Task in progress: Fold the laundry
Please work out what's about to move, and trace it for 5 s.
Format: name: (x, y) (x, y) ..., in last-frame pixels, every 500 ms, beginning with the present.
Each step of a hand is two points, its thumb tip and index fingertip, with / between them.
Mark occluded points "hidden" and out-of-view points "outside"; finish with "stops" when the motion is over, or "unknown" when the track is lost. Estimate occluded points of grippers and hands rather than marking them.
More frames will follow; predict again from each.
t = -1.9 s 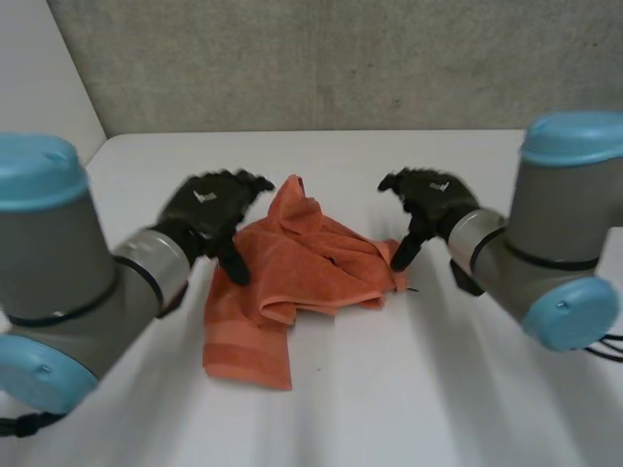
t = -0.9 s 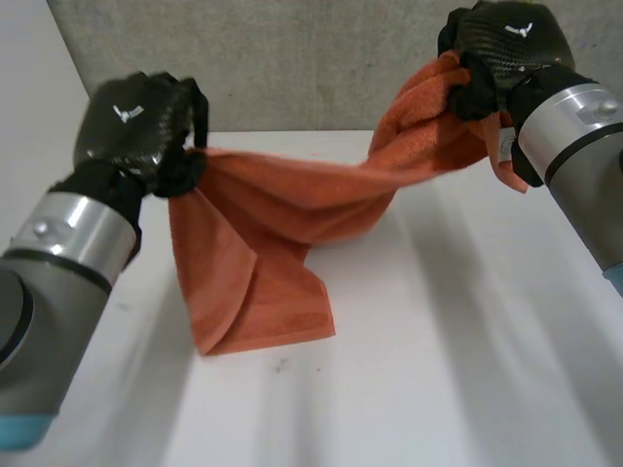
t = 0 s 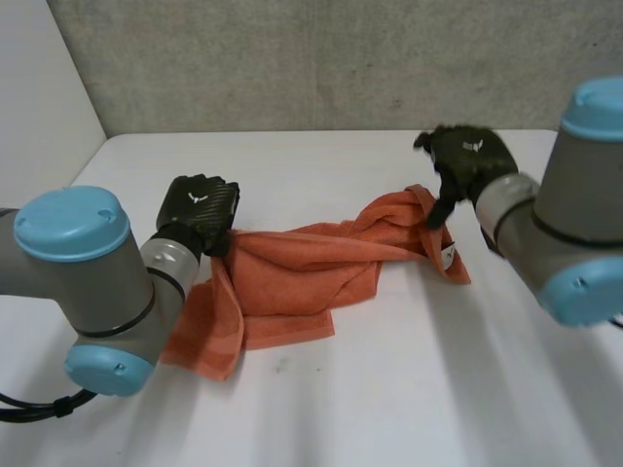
orange towel: (307, 274) (305, 274) (303, 273) (303, 272) (321, 281) (339, 283) (324, 199) (315, 146) (322, 239) (328, 252) (333, 264)
left robot hand: (222, 251)/(231, 232) (219, 253)/(229, 230) (218, 256)/(228, 232) (215, 251)/(223, 227) (234, 283)/(239, 255) (243, 277)/(248, 248) (206, 178)/(213, 153) (177, 168)/(185, 140) (192, 274)/(200, 249) (171, 269)/(182, 243) (150, 263)/(163, 238)
right robot hand: (431, 224)/(417, 146) (407, 287)/(394, 229) (395, 269)/(386, 233) (402, 248)/(393, 228) (442, 254)/(421, 227) (453, 282)/(429, 256) (451, 181)/(433, 154) (449, 167)/(435, 140) (447, 261)/(431, 240) (469, 262)/(449, 240) (491, 263)/(467, 239)

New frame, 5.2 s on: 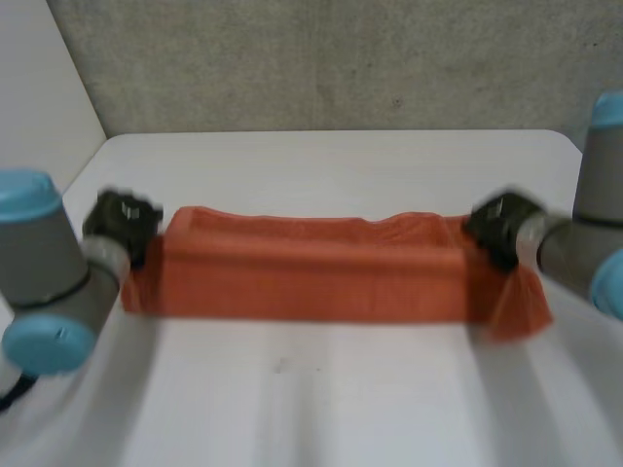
orange towel: (336, 270) (323, 156) (331, 209) (334, 226) (334, 226) (335, 223) (343, 276) (348, 274) (350, 259) (350, 259) (368, 260)
left robot hand: (142, 261)/(156, 235) (141, 184)/(150, 159) (140, 237)/(149, 210) (139, 249)/(149, 222) (139, 250)/(149, 223) (139, 251)/(149, 224) (120, 321)/(141, 286) (150, 287)/(174, 239) (181, 243)/(207, 180) (176, 271)/(204, 198) (178, 283)/(206, 208)
right robot hand: (500, 264)/(474, 239) (495, 202)/(473, 171) (488, 259)/(472, 210) (527, 304)/(507, 250) (519, 304)/(499, 256) (510, 274)/(500, 251) (580, 334)/(560, 314) (550, 292)/(530, 254) (508, 247)/(490, 188) (528, 286)/(515, 242) (583, 281)/(571, 254)

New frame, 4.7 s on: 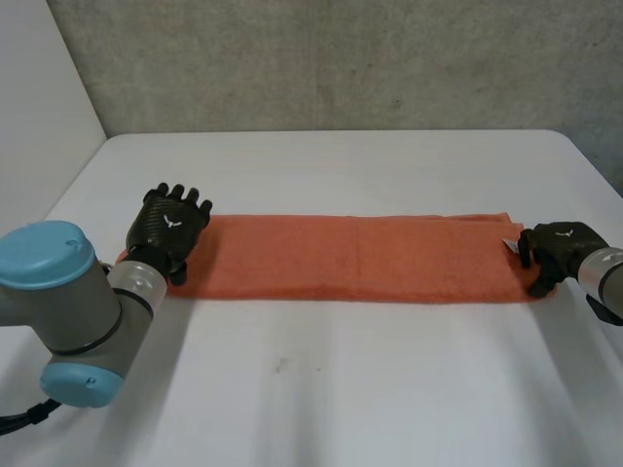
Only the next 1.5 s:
orange towel: (350, 259) (380, 261) (362, 263) (344, 265)
right robot hand: (535, 293)/(526, 265) (614, 272)/(602, 246) (527, 281)/(510, 236) (439, 290)/(418, 225)

